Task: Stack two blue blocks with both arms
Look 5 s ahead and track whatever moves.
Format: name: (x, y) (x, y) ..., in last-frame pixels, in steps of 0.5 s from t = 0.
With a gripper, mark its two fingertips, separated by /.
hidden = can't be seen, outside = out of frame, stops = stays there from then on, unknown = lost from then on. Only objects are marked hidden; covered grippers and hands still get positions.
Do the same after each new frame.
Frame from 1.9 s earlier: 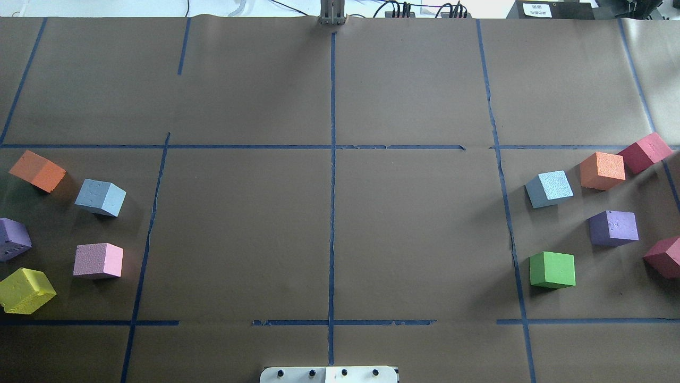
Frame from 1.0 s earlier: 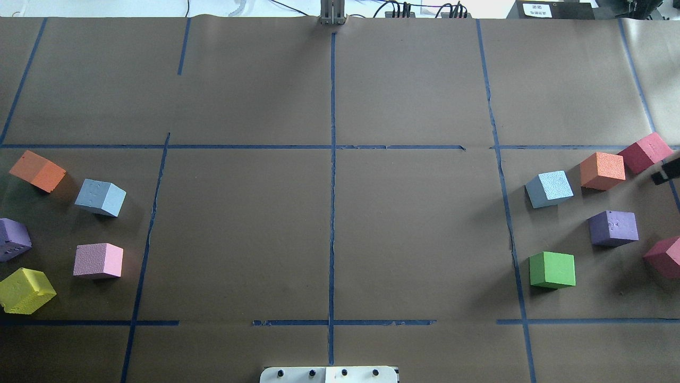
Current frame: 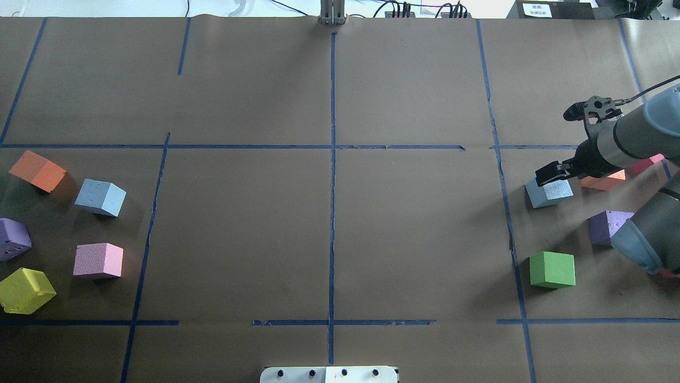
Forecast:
light blue block: (549, 188) (549, 188) (538, 188) (432, 172) (341, 175) (322, 183) stops
robot's left gripper: outside outside outside outside outside outside outside outside (19, 154)/(56, 165) (59, 168)/(95, 178) (80, 181)/(115, 188)
robot's right gripper: (538, 183)/(574, 176) (531, 193)/(567, 185) (523, 193)/(547, 188) (421, 175)/(444, 174) (320, 174)/(344, 178) (305, 184)/(338, 188) (314, 153)/(355, 155) (438, 109)/(479, 103) (596, 127)/(632, 112) (666, 152)/outside (669, 155)/outside

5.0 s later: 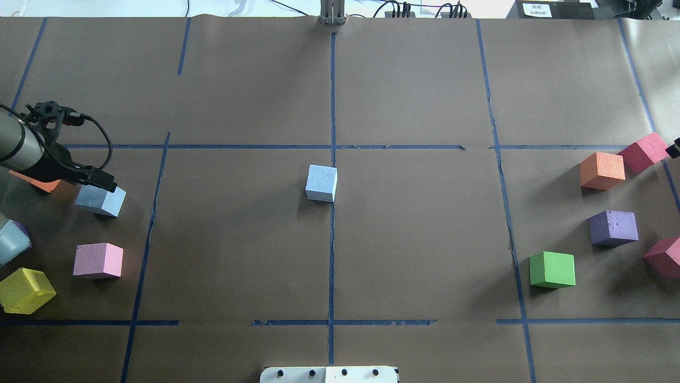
light blue block: (101, 197) (101, 197) (147, 185) (198, 172) (286, 164) (318, 177) (319, 180) (318, 175) (316, 170) stops
robot's left gripper: (80, 181)/(115, 188) (83, 189)/(118, 196) (96, 187)/(119, 192) (161, 160)/(185, 165) (279, 156)/(305, 159) (312, 170)/(338, 174) (308, 169)/(333, 173) (303, 162)/(327, 165) (305, 162)/(329, 166) (305, 163)/(340, 167) (292, 153)/(335, 157)

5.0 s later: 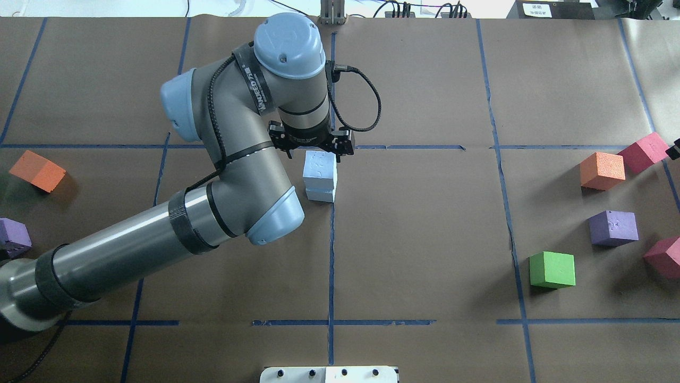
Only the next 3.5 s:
robot's left gripper: (292, 153)/(335, 157) (174, 129)/(220, 140) outside/(19, 110) outside outside outside stops
robot's right gripper: (669, 156)/outside outside outside outside stops

